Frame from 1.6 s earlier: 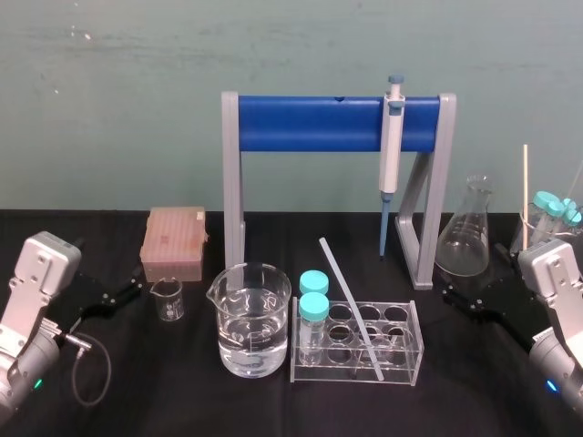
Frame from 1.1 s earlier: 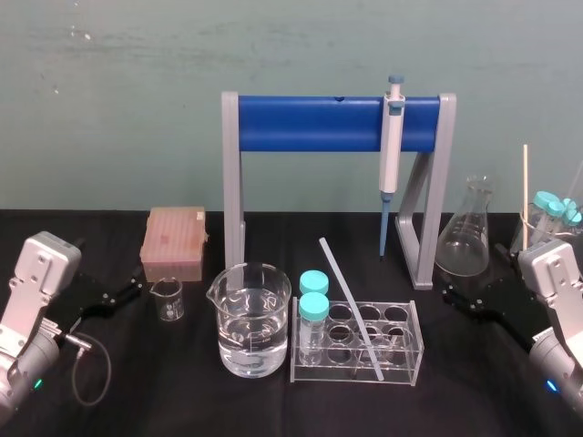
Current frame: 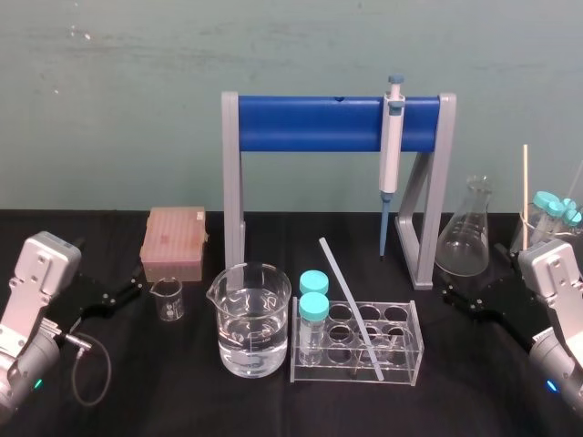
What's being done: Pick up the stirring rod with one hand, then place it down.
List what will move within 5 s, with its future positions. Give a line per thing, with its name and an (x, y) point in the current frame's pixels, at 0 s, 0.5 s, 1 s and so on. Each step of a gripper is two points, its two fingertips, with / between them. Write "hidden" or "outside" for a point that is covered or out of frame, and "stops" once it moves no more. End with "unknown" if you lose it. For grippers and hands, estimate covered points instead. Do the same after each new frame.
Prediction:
white stirring rod: (352, 310) (352, 310) (352, 310) (352, 310) (352, 310) (352, 310) (352, 310) (352, 309) (355, 295) (369, 264) (389, 223)
robot's right gripper: (442, 273)/(492, 247) (423, 238)/(471, 217) (338, 251)/(376, 228) (310, 271)/(347, 244) (302, 275)/(340, 248) (304, 273)/(338, 248) (313, 266)/(330, 254) (323, 262)/(326, 259) (328, 241)/(332, 238) (347, 231)/(351, 228) (397, 134)/(401, 132)

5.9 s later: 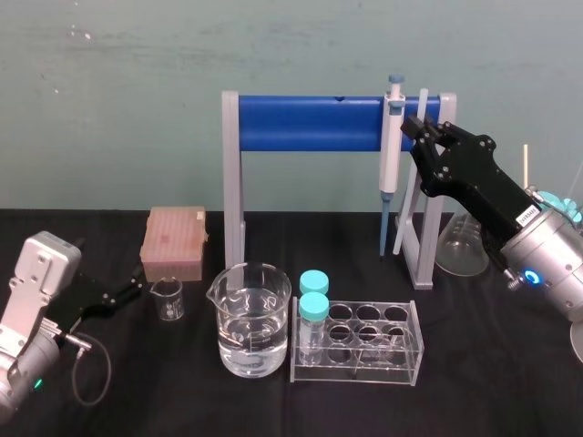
white stirring rod: (412, 171) (409, 175) (406, 179) (403, 182) (400, 190) (388, 223) (377, 257) (368, 271) (362, 282) (359, 299) (359, 300)
robot's right gripper: (406, 117)/(411, 115) (403, 121)/(407, 118) (400, 125)/(404, 123) (397, 128)/(401, 126) (396, 129)/(400, 126) (379, 164)/(382, 161) (364, 213)/(368, 210) (354, 225)/(357, 221) (346, 236)/(350, 233) (340, 252)/(343, 249) (340, 252)/(343, 250)

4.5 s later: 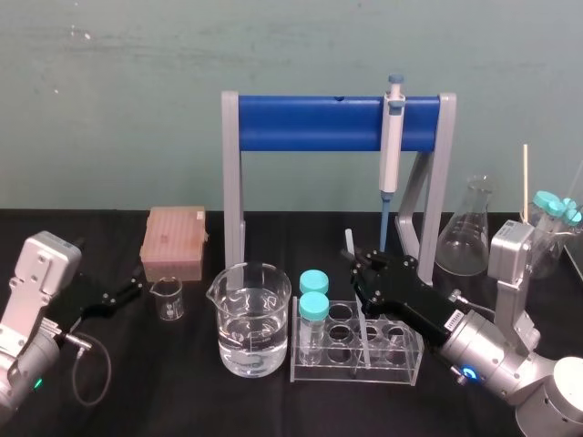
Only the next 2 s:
white stirring rod: (359, 299) (359, 300) (353, 309) stops
robot's right gripper: (340, 252)/(343, 249) (340, 252)/(343, 250) (331, 255)/(347, 242) (335, 246)/(370, 221) (455, 220)/(508, 215)

